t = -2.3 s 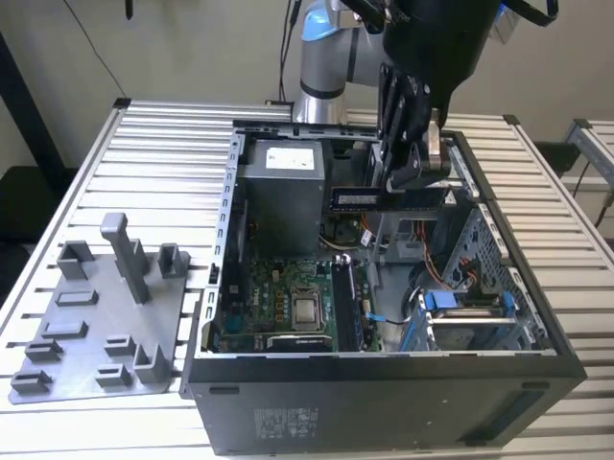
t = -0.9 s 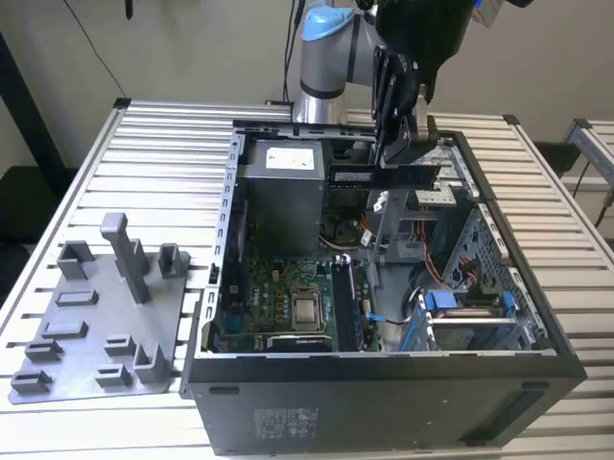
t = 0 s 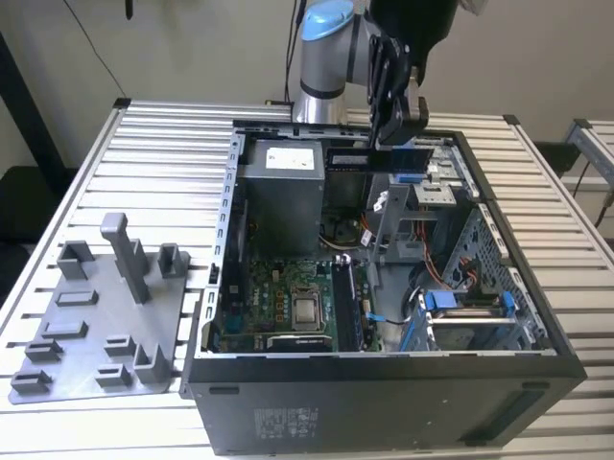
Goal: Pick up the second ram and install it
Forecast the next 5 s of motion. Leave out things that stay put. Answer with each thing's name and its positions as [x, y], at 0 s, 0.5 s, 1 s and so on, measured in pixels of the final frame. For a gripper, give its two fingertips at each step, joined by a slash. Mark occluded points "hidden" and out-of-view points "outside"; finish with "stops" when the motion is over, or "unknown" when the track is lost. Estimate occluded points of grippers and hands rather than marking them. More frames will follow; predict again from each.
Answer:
RAM stick with white label: [378, 160] [376, 152] [374, 146] [374, 143] stops
black two-finger gripper: [378, 169]/[378, 165] [376, 160]/[376, 156] [374, 154]/[374, 151] [373, 152]/[374, 148] stops

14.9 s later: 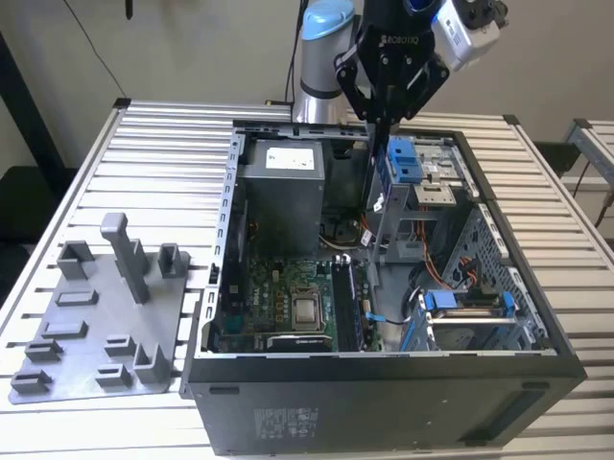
RAM stick with white label: [381, 155] [378, 162] [376, 170] [374, 179] [371, 188] [369, 196] [367, 204] [365, 211] [363, 219] [362, 227] [360, 237]
black two-finger gripper: [376, 158]/[383, 157] [374, 165]/[381, 164] [372, 172]/[379, 171] [370, 180]/[377, 179] [367, 189]/[374, 188] [365, 197]/[372, 196] [363, 204]/[370, 203] [361, 212]/[368, 211] [359, 219]/[366, 218] [358, 227]/[364, 226] [357, 236]/[363, 235]

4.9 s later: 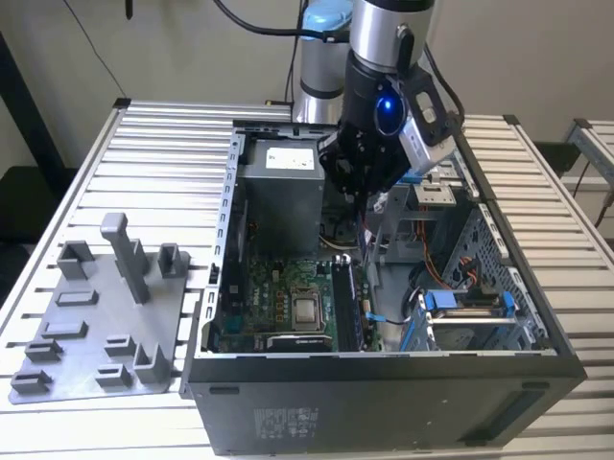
RAM stick with white label: [361, 235] [359, 244] [357, 254] [355, 263] [354, 268] [353, 273] [352, 279] [351, 283] [351, 286] [350, 290] [349, 295]
black two-finger gripper: [357, 234]/[364, 233] [355, 243]/[362, 242] [353, 252]/[360, 251] [352, 261]/[358, 260] [351, 266]/[357, 265] [350, 272]/[356, 271] [349, 277]/[355, 276] [349, 281]/[354, 280] [348, 284]/[354, 284] [347, 288]/[353, 287] [346, 293]/[351, 292]

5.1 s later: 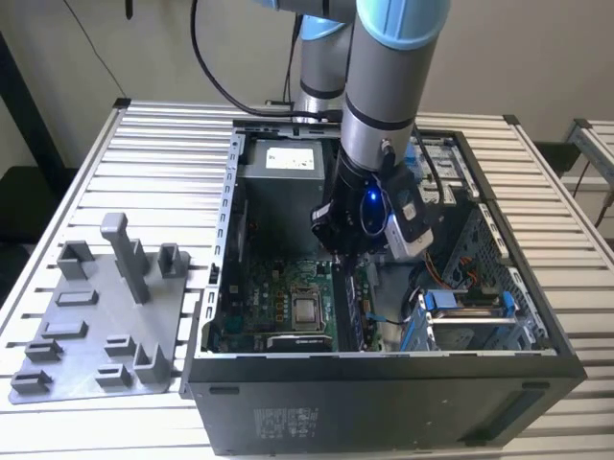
RAM stick with white label: [348, 296] [346, 301] [345, 305] [343, 310] [343, 312] [343, 313] [345, 314] stops
black two-finger gripper: [345, 294]/[351, 293] [344, 299]/[349, 298] [342, 303]/[348, 303] [341, 308]/[346, 307] [341, 310]/[346, 309] [341, 311]/[346, 310] [342, 312]/[348, 311] stops

